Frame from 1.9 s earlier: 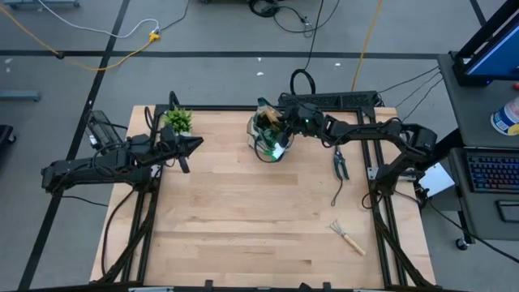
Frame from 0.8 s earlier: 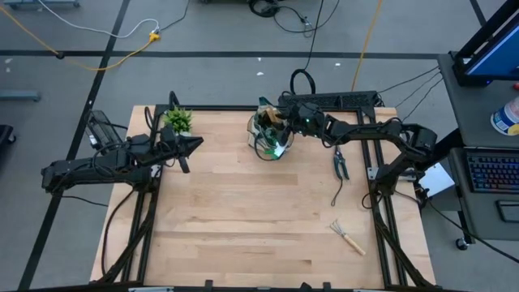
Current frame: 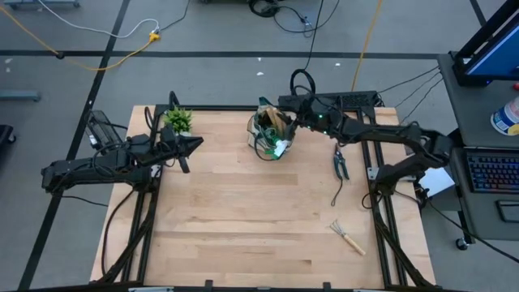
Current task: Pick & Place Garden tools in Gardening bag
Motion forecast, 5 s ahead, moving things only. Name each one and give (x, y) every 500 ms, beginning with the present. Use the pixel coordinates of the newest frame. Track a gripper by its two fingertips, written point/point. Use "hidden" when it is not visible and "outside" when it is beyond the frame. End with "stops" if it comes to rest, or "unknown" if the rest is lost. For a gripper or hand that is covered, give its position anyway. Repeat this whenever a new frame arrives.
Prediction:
robot's right gripper: (276, 113)/(281, 106) (296, 118)/(300, 111) (313, 130)/(318, 124) (323, 139)/(328, 133) (331, 147)/(337, 142) (342, 153)/(348, 149) (340, 153)/(345, 147) (340, 154)/(342, 146) (340, 157)/(338, 149) (343, 163)/(338, 157) (343, 158)/(337, 153)

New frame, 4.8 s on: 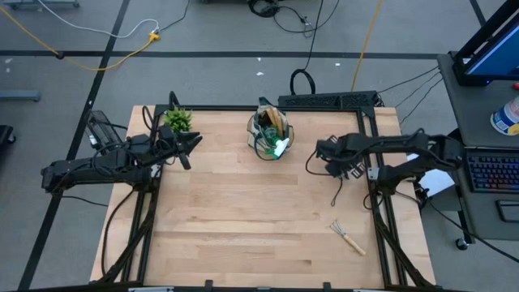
green-handled pruning shears: (340, 163) (340, 163) (341, 163) (341, 163) (335, 161) (330, 158) (323, 156) (311, 174) (313, 187) (313, 194) (316, 196)
robot's right gripper: (348, 160)/(342, 155) (341, 162)/(335, 158) (346, 169)/(339, 165) (341, 169)/(334, 165) (340, 169)/(339, 167) (340, 168)/(338, 166) (320, 161)/(319, 159) (304, 178)/(303, 176) (306, 194)/(304, 192) (306, 194)/(303, 193) (317, 190)/(313, 188)

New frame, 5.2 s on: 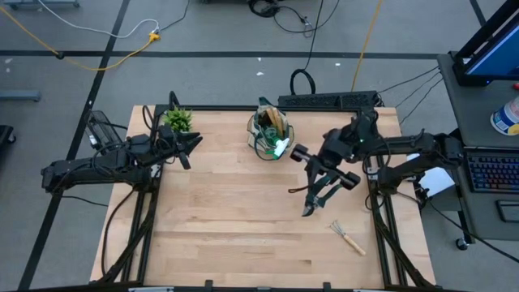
green-handled pruning shears: (319, 197) (304, 166) (290, 135) (281, 117) (278, 123) (278, 127) (278, 129) stops
robot's right gripper: (317, 193)/(313, 191) (276, 171)/(274, 168) (271, 122)/(272, 120) (288, 101)/(290, 100) (279, 108)/(282, 107) (281, 110)/(283, 109) (280, 116)/(282, 114) (280, 118)/(282, 116) (279, 118)/(283, 115) (279, 118)/(286, 110) (280, 116)/(289, 107)

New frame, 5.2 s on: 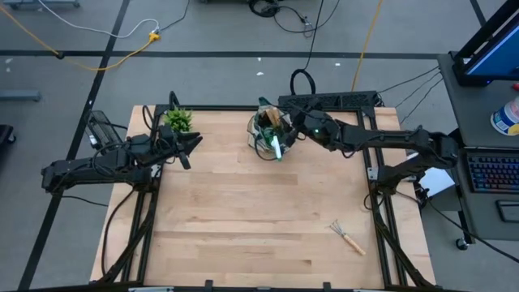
robot's right gripper: (281, 117)/(290, 107) (305, 164)/(308, 151) (328, 204)/(325, 190) (351, 221)/(343, 208) (359, 227)/(346, 221) (355, 233)/(342, 231) (355, 234)/(343, 233) (359, 243)/(347, 245) (355, 240)/(345, 243) (351, 241)/(347, 242) (341, 233)/(338, 234)

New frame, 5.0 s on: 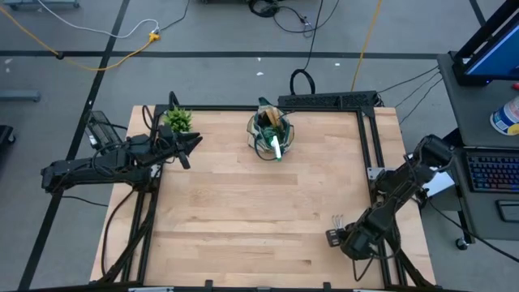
wooden-handled hand rake: (343, 236) (326, 216) (306, 185) (301, 159) (307, 141) (310, 124) (306, 129) (305, 141) (320, 154) (330, 157) (306, 141)
robot's right gripper: (341, 233)/(338, 234) (326, 217)/(323, 218) (302, 187)/(300, 187) (297, 154)/(295, 152) (307, 132)/(308, 129) (308, 121)/(310, 118) (301, 123)/(302, 120) (303, 137)/(302, 135) (320, 152)/(317, 149) (331, 156)/(328, 153) (303, 139)/(301, 137)

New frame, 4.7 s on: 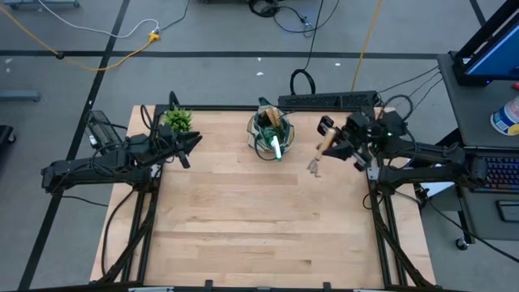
wooden-handled hand rake: (322, 152) (296, 134) (288, 114) (271, 108) (263, 110) (263, 110) (264, 111) (264, 112) (261, 116) (260, 119) (264, 122)
robot's right gripper: (324, 151)/(320, 148) (295, 131)/(294, 128) (288, 113)/(288, 110) (271, 100)/(272, 97) (261, 105)/(262, 102) (260, 107)/(262, 105) (262, 110)/(263, 108) (264, 104)/(265, 102) (259, 110)/(261, 108) (259, 116)/(260, 114) (261, 117)/(264, 112)

